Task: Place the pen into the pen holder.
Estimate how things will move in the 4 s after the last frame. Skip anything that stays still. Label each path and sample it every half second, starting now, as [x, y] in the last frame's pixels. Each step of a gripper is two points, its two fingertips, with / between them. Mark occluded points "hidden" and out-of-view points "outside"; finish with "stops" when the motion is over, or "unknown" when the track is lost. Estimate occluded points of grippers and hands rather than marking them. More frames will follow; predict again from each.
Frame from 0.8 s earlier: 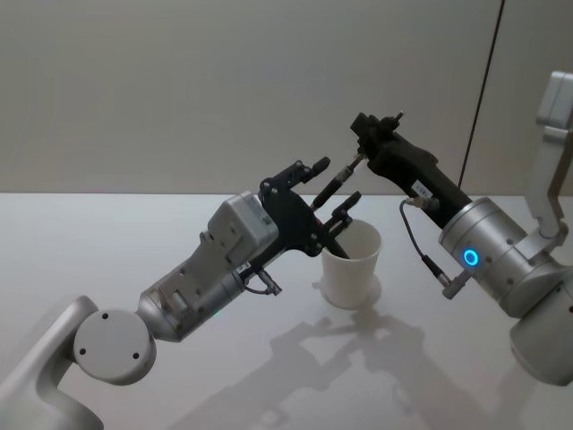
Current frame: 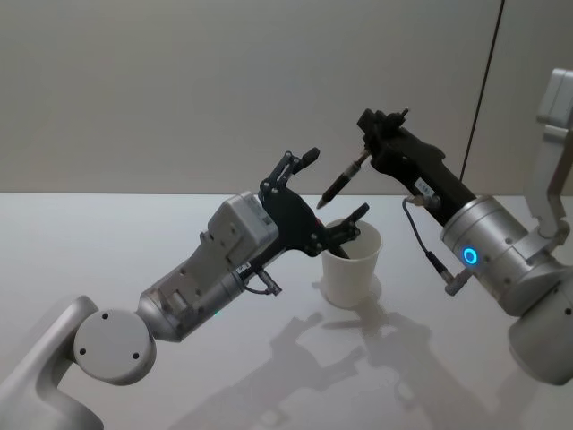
black pen: [350, 171] [374, 166] [387, 162] [381, 171] [377, 182] [376, 190] hidden hidden hidden
right gripper: [362, 121]/[369, 114] [378, 119]/[385, 113] [387, 118]/[393, 112] [381, 127]/[390, 123] [376, 137]/[386, 135] [368, 149]/[389, 143] [357, 153]/[403, 143] [358, 151]/[416, 139] [365, 147]/[424, 136]

